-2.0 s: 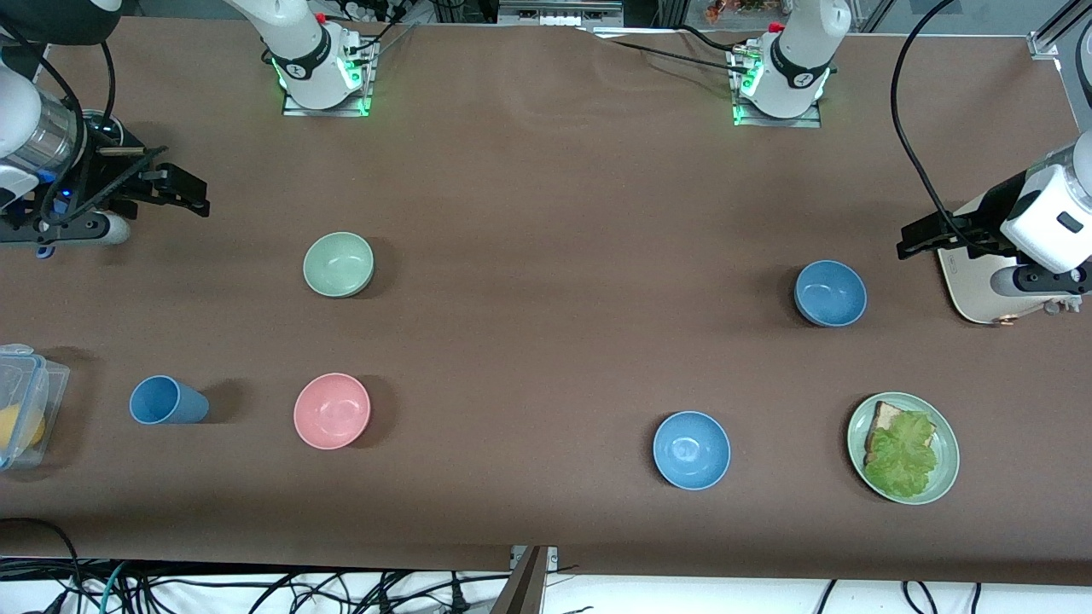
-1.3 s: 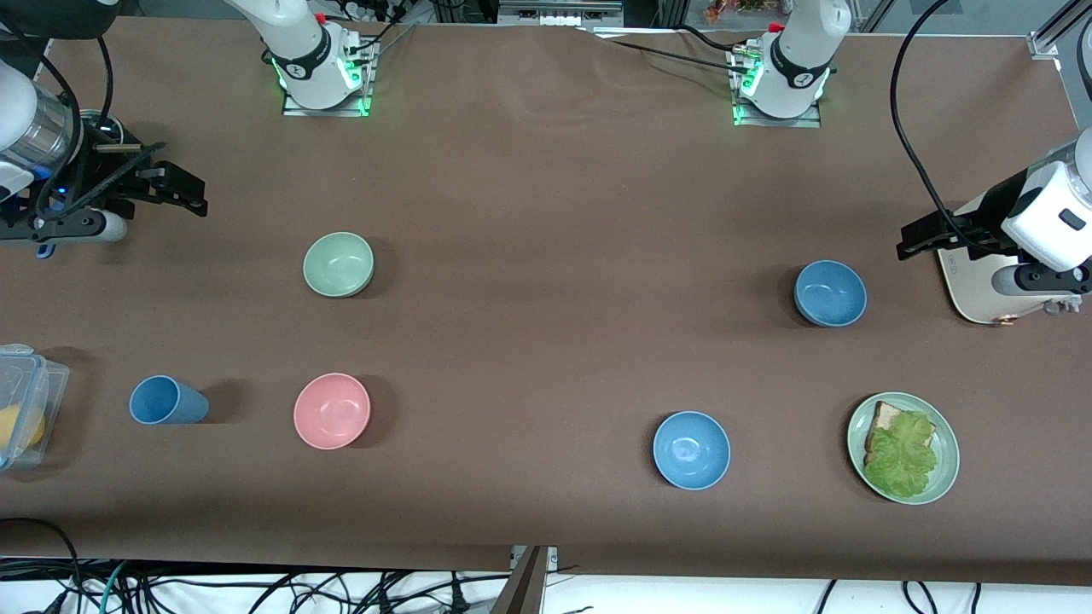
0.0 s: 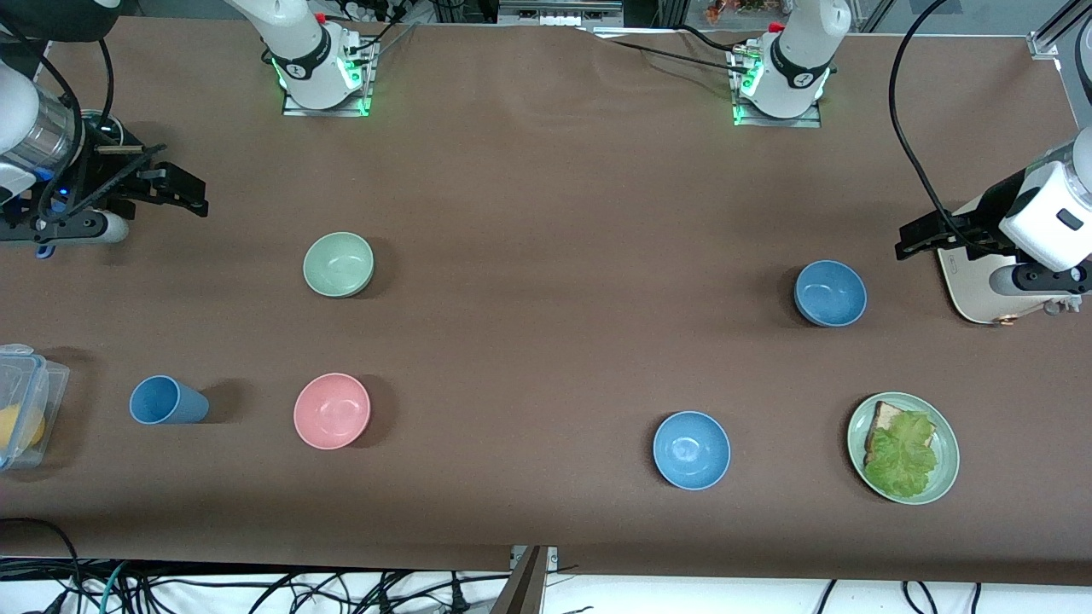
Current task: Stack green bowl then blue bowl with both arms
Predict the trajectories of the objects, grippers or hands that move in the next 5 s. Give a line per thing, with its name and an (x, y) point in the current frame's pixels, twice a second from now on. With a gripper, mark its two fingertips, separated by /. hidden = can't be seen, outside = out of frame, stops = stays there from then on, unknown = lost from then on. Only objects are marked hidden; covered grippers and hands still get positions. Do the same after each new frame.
green bowl: (338, 264) (338, 264) (338, 264) (338, 264) (340, 264) (346, 262) (392, 263) (507, 270) (568, 279) stops
robot's left gripper: (900, 253)/(965, 252) (899, 253)/(964, 252) (899, 253)/(964, 252) (898, 253)/(963, 252) (898, 253)/(963, 253) (897, 254)/(962, 253) (895, 255)/(960, 254) (893, 258)/(957, 258) (892, 259)/(956, 258) (890, 266)/(952, 265) (881, 275)/(938, 279)
robot's right gripper: (137, 213)/(203, 211) (142, 219)/(207, 217) (202, 248)/(257, 246) (259, 244)/(305, 242) (285, 254)/(322, 253) (313, 258)/(317, 258) (333, 263)/(335, 263) (473, 260)/(475, 261) (544, 264)/(547, 265) (490, 283)/(522, 295) (305, 312)/(357, 322)

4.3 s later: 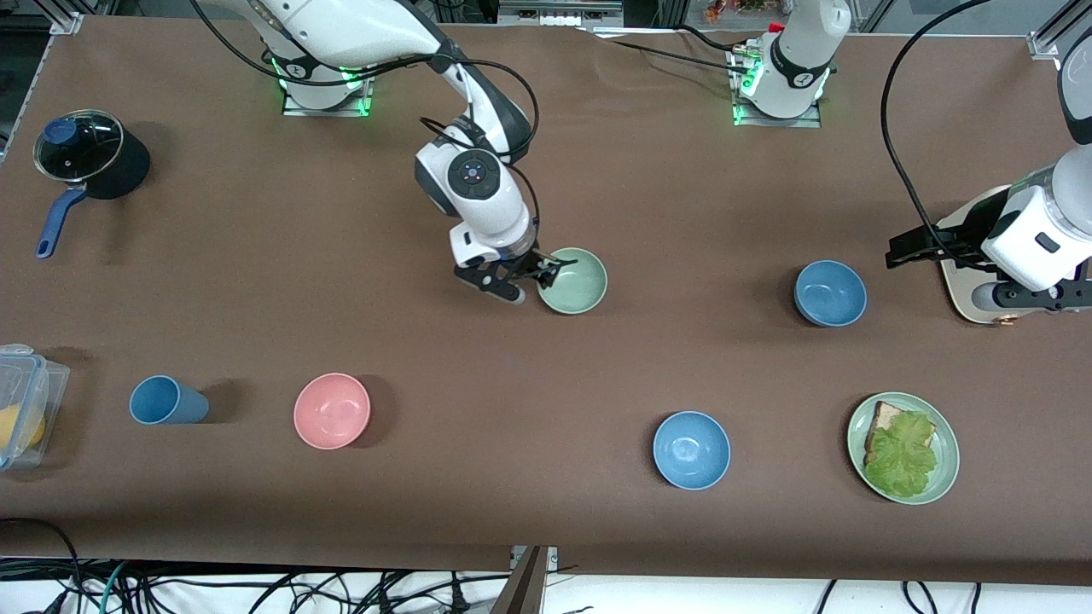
blue bowl: (829, 293) (829, 293) (829, 293) (829, 293) (829, 293) (822, 297) (808, 303) (706, 295) (606, 278) (580, 277) (573, 276)
robot's left gripper: (890, 261)/(953, 260) (882, 272)/(941, 275) (869, 287)/(919, 289) (855, 289)/(897, 292) (841, 298)/(878, 301) (846, 300)/(861, 301) (844, 307)/(846, 307) (738, 310)/(741, 311) (623, 285)/(626, 285) (614, 284)/(616, 285) (603, 283)/(605, 283)
robot's right gripper: (525, 273)/(545, 282) (359, 307)/(409, 320) (212, 284)/(269, 287) (172, 253)/(230, 253) (177, 253)/(235, 252) (162, 252)/(224, 251) (149, 242)/(213, 242) (143, 238)/(208, 237) stops

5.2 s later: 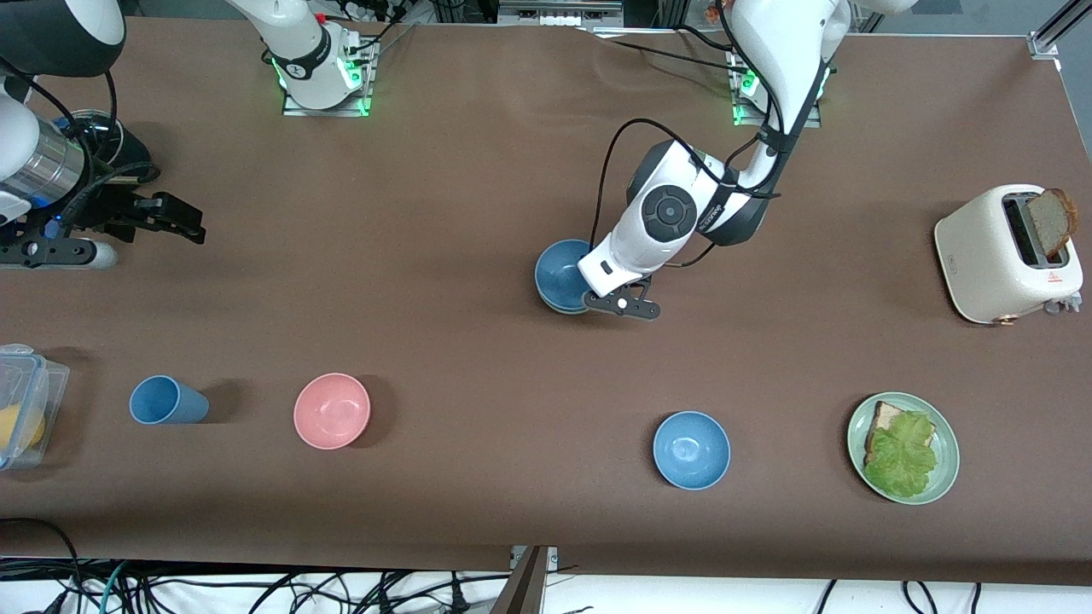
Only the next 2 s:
robot's left gripper: (601, 281)/(603, 282) (592, 282)/(617, 287) (637, 290)/(689, 296) (806, 289)/(863, 283) (893, 272)/(952, 271)

